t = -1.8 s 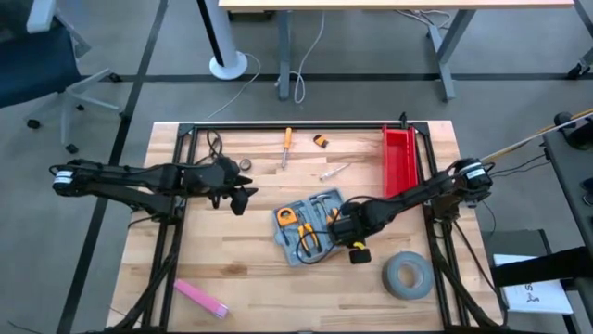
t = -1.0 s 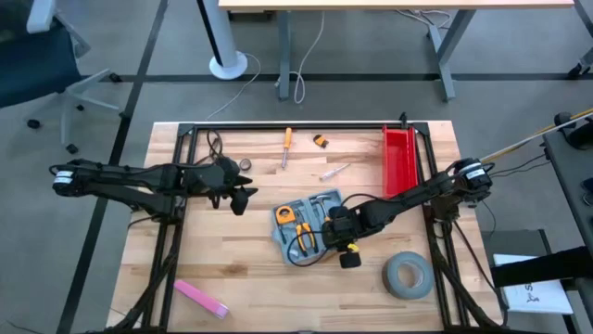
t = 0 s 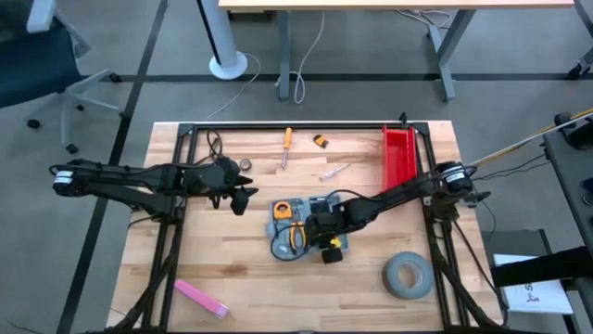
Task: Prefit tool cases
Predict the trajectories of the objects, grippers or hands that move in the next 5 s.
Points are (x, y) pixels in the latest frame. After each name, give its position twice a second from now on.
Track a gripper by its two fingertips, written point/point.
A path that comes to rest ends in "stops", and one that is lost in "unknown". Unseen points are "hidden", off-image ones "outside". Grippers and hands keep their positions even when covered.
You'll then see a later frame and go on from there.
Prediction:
robot's left gripper: (252, 181)/(258, 190) (252, 181)/(258, 190) (252, 181)/(258, 190) (252, 181)/(258, 190) (253, 180)/(259, 189) (254, 180)/(260, 188) (252, 171)/(259, 179) (253, 168)/(261, 176) (262, 176)/(269, 184) (269, 177)/(276, 184) (270, 177)/(277, 185)
robot's right gripper: (315, 242)/(313, 236) (305, 229)/(304, 225) (304, 215)/(304, 210) (303, 205)/(304, 201) (298, 196)/(299, 193) (320, 181)/(320, 174) (328, 172)/(328, 164) (319, 147)/(322, 140) (316, 153)/(317, 145) (327, 169)/(326, 161) (331, 170)/(329, 162)

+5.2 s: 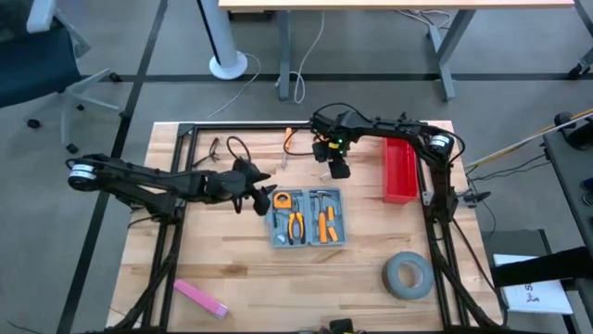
robot's left gripper: (271, 177)/(277, 186) (269, 177)/(275, 187) (266, 173)/(273, 182) (258, 172)/(265, 181) (249, 176)/(257, 184) (250, 177)/(258, 185) stops
robot's right gripper: (331, 170)/(329, 162) (335, 172)/(333, 164) (327, 166)/(326, 158) (322, 167)/(321, 159) (330, 174)/(327, 166) (331, 179)/(329, 172) (331, 178)/(330, 174) (331, 175)/(331, 174) (326, 189)/(326, 188) (321, 211)/(320, 209) (319, 216)/(317, 214)

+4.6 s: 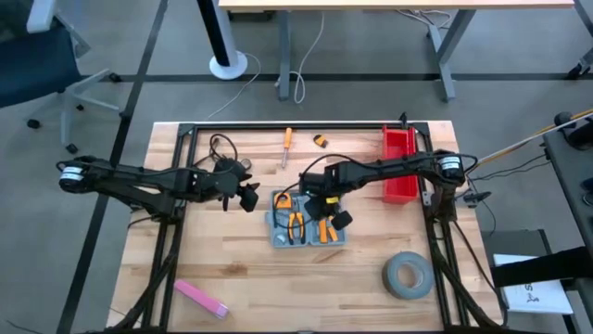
robot's right gripper: (320, 213)/(319, 211) (319, 217)/(318, 215) (334, 221)/(332, 220) (337, 215)/(335, 214) (336, 212)/(335, 211) (334, 202)/(333, 201) (326, 210)/(324, 210) (315, 227)/(314, 227) stops

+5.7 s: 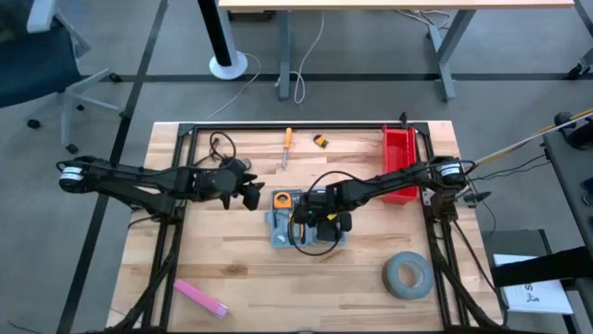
robot's right gripper: (316, 228)/(310, 227) (318, 224)/(310, 221) (317, 221)/(316, 220) (316, 222)/(316, 222) (314, 225)/(313, 225) (315, 222)/(314, 219) (314, 226)/(313, 222) (310, 218)/(310, 215) (313, 219)/(312, 215) (313, 222)/(312, 219) (309, 213)/(308, 209)

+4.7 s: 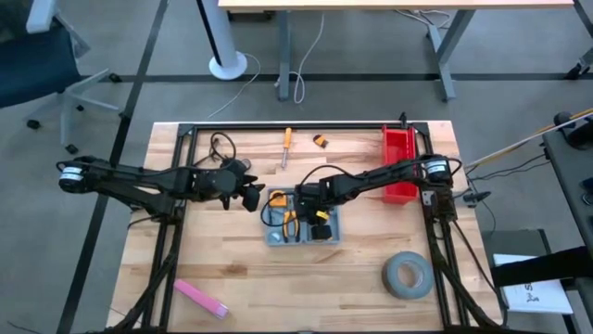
robot's left gripper: (258, 178)/(265, 185) (258, 179)/(265, 186) (256, 175)/(264, 182) (259, 172)/(267, 179) (269, 168)/(277, 174) (283, 163)/(291, 169) (285, 160)/(293, 167) (282, 158)/(290, 164) (286, 158)/(293, 165) (281, 145)/(290, 151) (286, 147)/(294, 152)
robot's right gripper: (312, 222)/(311, 219) (308, 208)/(307, 205) (304, 187)/(304, 183) (305, 181)/(305, 178) (307, 166)/(308, 163) (314, 172)/(315, 169) (324, 174)/(325, 172) (331, 180)/(332, 178) (328, 187)/(329, 185) (330, 197)/(330, 195) (329, 189)/(329, 186)

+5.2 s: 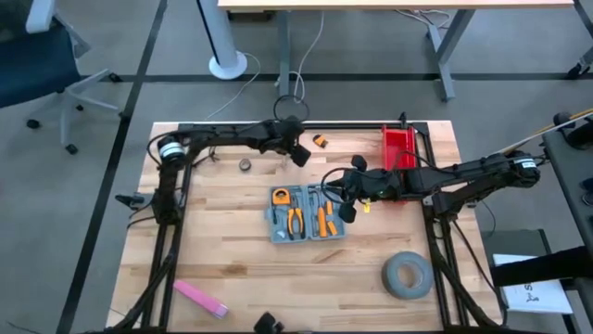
robot's left gripper: (290, 145)/(298, 151) (283, 143)/(292, 149) (281, 143)/(290, 149) (282, 143)/(291, 147) (281, 143)/(291, 147) (280, 150)/(289, 154) (281, 158)/(290, 162) (280, 160)/(289, 165) (276, 162)/(285, 166) (276, 162)/(284, 167) (278, 165)/(279, 165)

